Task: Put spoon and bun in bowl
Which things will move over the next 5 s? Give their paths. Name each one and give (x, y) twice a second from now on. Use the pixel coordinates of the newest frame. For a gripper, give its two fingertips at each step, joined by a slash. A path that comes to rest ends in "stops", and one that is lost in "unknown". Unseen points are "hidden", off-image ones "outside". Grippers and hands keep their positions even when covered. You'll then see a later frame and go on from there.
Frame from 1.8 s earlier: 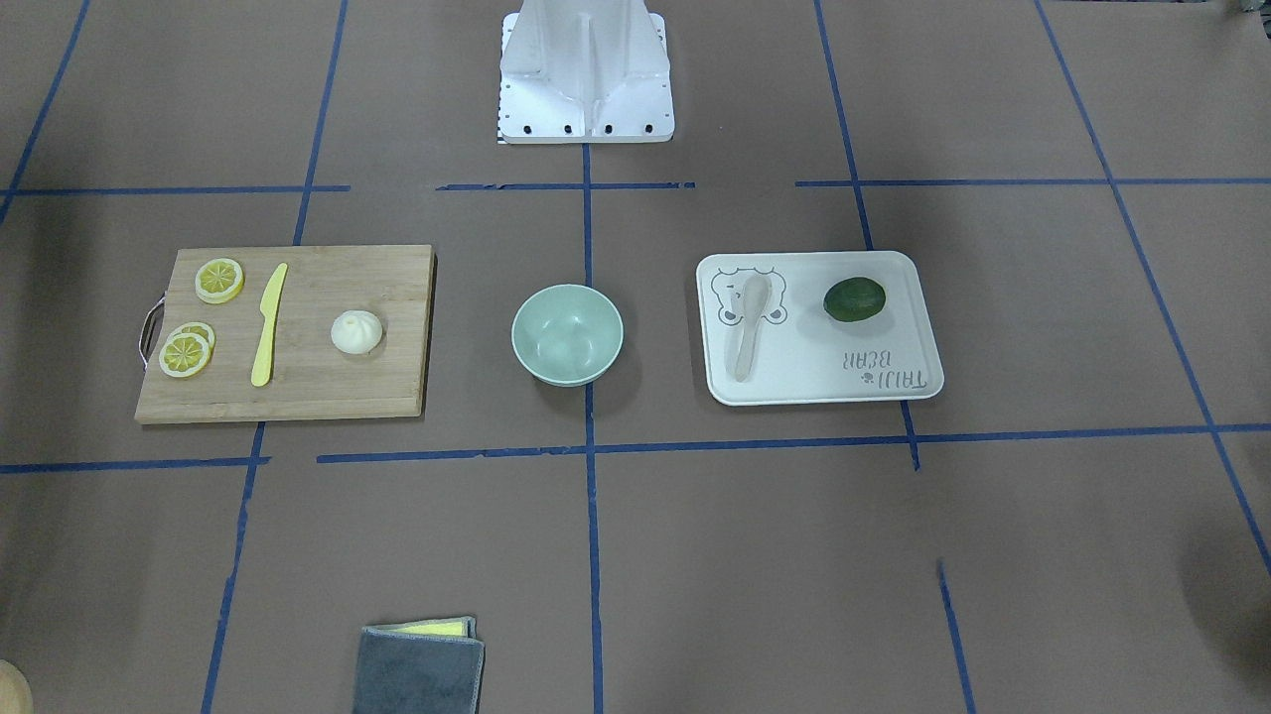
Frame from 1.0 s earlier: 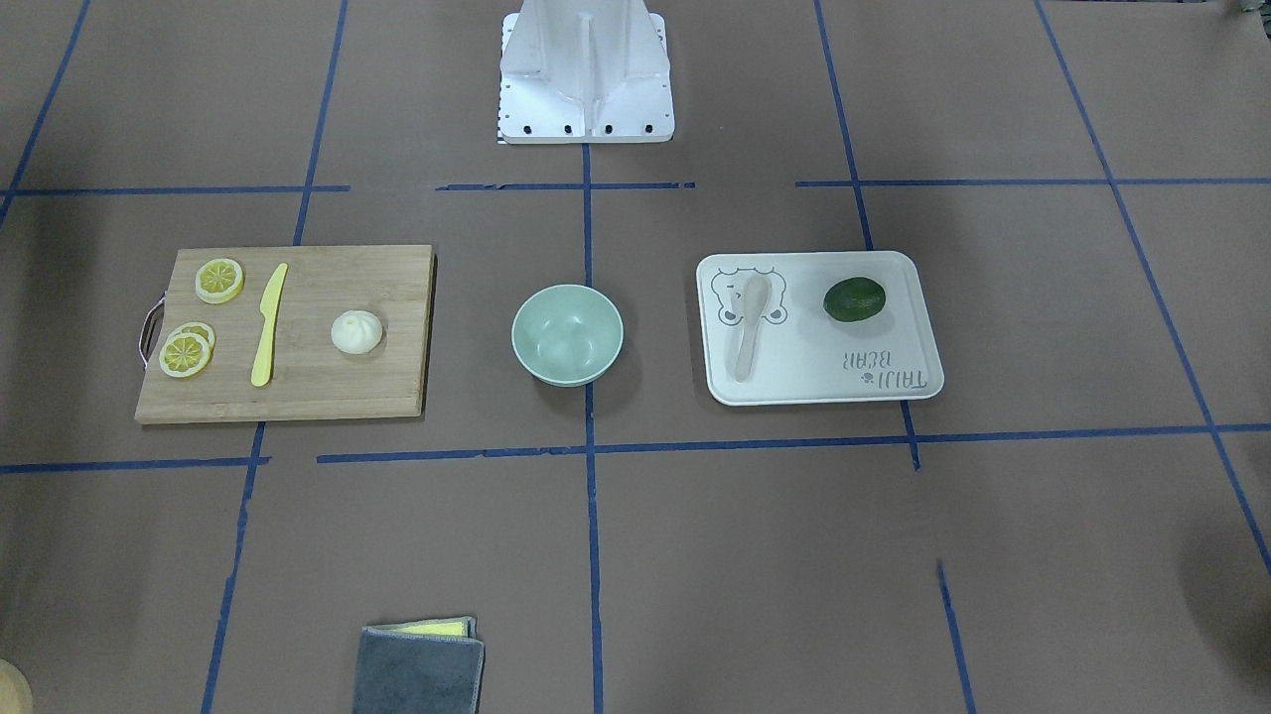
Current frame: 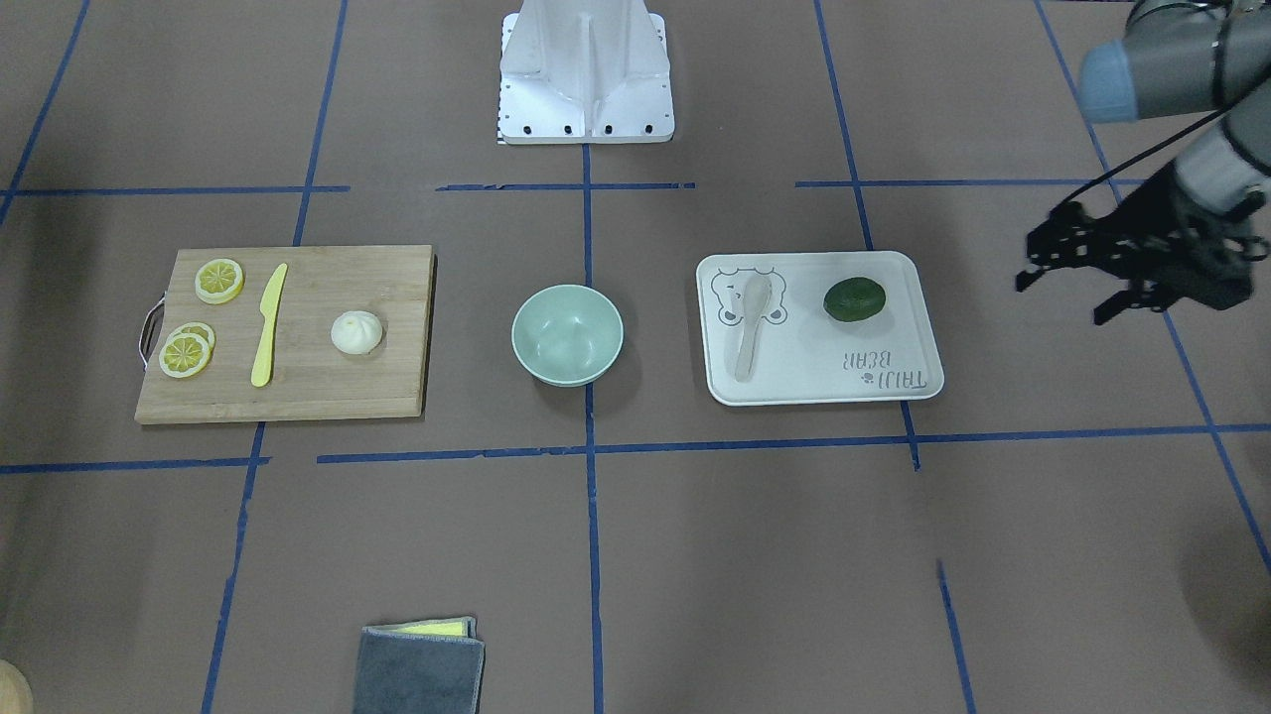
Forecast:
white spoon: (751, 323) (751, 323) (751, 323) (751, 323) (750, 324) (749, 329) (698, 330) (613, 348) (571, 358) stops
robot's left gripper: (1089, 319)/(1016, 288) (832, 332)/(765, 307) (786, 343)/(725, 320) (780, 350)/(724, 330) (772, 351)/(730, 337) (753, 347)/(742, 343) (702, 343)/(690, 338) (605, 354)/(593, 349) (568, 368)/(555, 363) (592, 357)/(573, 349) (626, 356)/(558, 331)
robot's right gripper: outside outside outside outside outside outside outside outside outside outside (113, 321)/(40, 341)

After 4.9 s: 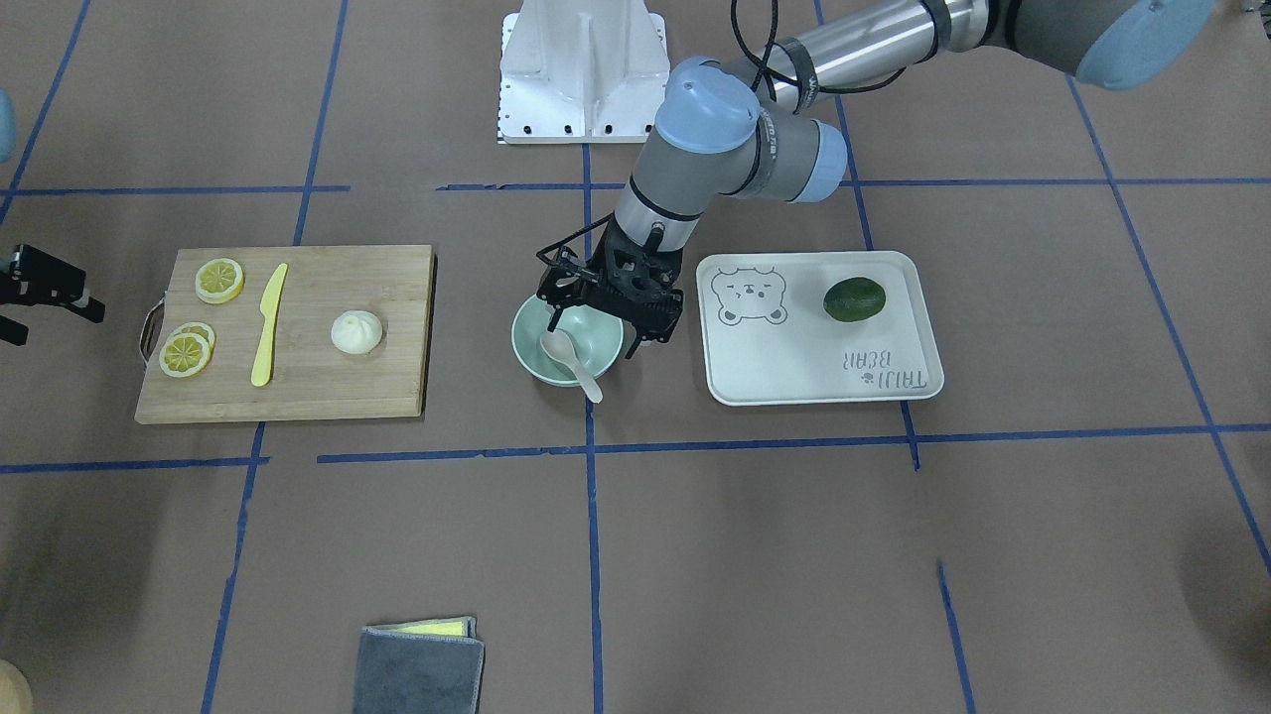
round white bun: (355, 331) (355, 331) (355, 331) (355, 331) (355, 331) (410, 321) (476, 308) (542, 296) (573, 302) (574, 311) (555, 312)
robot's left gripper: (622, 356)/(556, 331) (713, 360)/(643, 335) (824, 341)/(747, 316) (841, 335)/(763, 312) (844, 336)/(766, 313) (846, 337)/(767, 314) (850, 332)/(771, 309) (880, 321)/(800, 299) (900, 321)/(819, 299) stops
robot's right gripper: (98, 318)/(25, 339) (244, 338)/(172, 349) (381, 340)/(312, 342) (379, 335)/(312, 334) (385, 329)/(322, 329) (373, 332)/(344, 332) (405, 318)/(395, 318) (534, 289)/(527, 289) (583, 302)/(577, 302) (576, 309)/(570, 309) (588, 310)/(547, 307)

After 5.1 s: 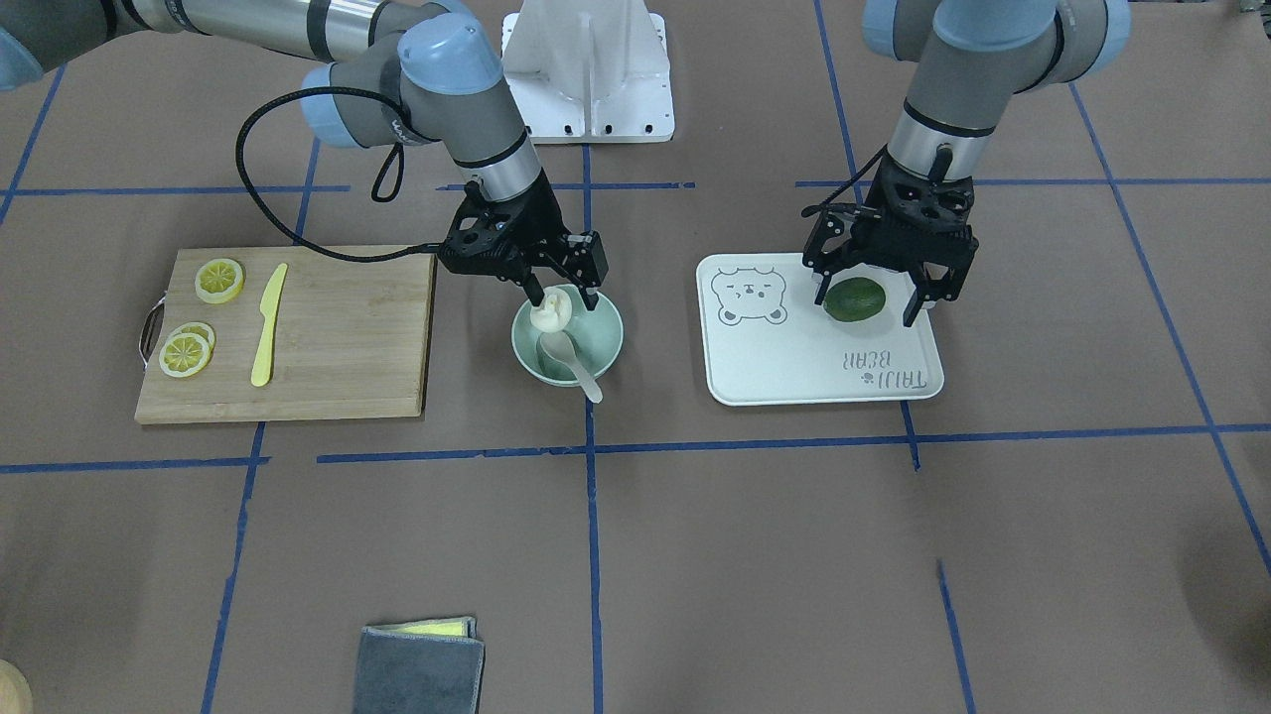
robot's left gripper: (904, 324)/(822, 303) (931, 330)/(850, 307) (1053, 343)/(966, 317) outside/(1203, 317) outside outside outside outside outside outside outside
robot's right gripper: (589, 307)/(540, 304) (555, 294)/(492, 290) (406, 299)/(342, 293) (169, 288)/(96, 289) outside outside outside stops

